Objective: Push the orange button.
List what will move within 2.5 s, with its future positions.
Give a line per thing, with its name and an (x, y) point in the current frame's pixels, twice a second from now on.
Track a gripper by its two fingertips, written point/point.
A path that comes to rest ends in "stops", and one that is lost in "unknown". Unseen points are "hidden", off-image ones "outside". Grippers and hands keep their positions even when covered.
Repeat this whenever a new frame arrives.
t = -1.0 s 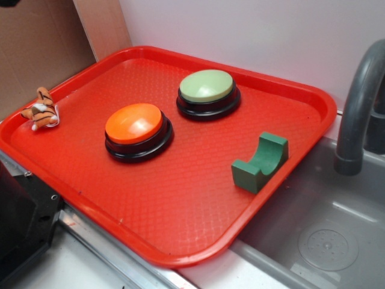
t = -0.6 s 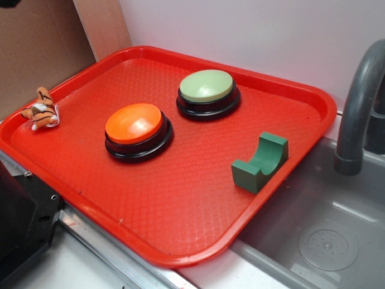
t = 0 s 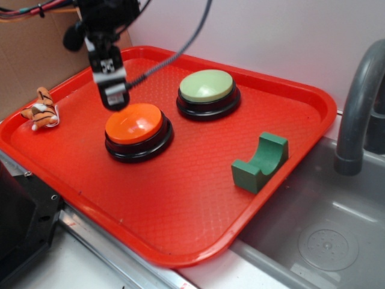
robot's right gripper: (108, 67)/(121, 90) (129, 106)/(131, 133) (130, 108)/(134, 135) (118, 93)/(124, 118) (116, 83)/(122, 107) (115, 74)/(121, 98)

